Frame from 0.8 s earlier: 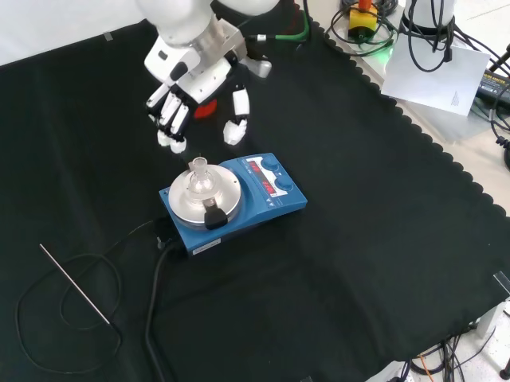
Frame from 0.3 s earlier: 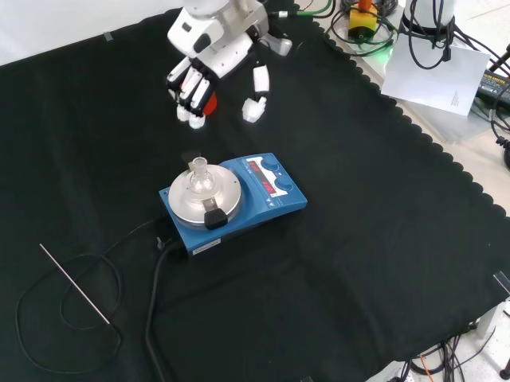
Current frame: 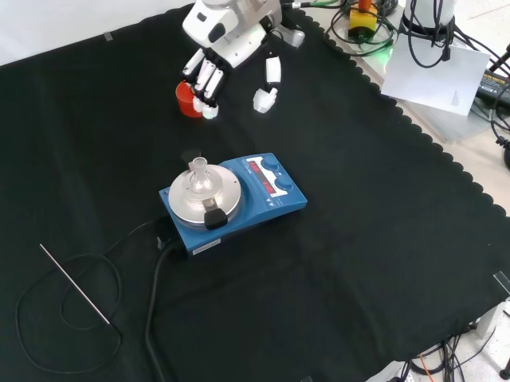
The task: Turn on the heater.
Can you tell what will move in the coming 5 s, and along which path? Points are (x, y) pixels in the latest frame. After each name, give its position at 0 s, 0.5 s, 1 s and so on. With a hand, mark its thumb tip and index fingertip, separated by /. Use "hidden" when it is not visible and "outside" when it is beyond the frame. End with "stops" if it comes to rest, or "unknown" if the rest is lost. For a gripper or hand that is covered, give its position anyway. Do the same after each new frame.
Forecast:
white robot hand: (261, 106)/(210, 114) (287, 97)/(239, 108) (301, 101)/(259, 117) (306, 107)/(273, 125) (318, 113)/(282, 140) (328, 125)/(294, 157) (328, 131)/(295, 165) (321, 132)/(288, 167) (319, 136)/(287, 171) (318, 139)/(286, 174) (316, 140)/(285, 176)

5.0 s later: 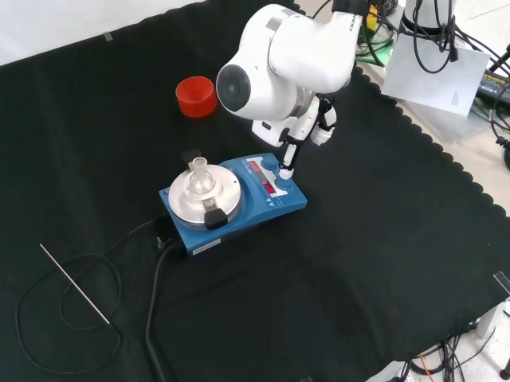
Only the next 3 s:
robot's hand: (314, 127) (313, 128) (313, 128) (313, 129) (313, 129) (311, 128) (310, 117)

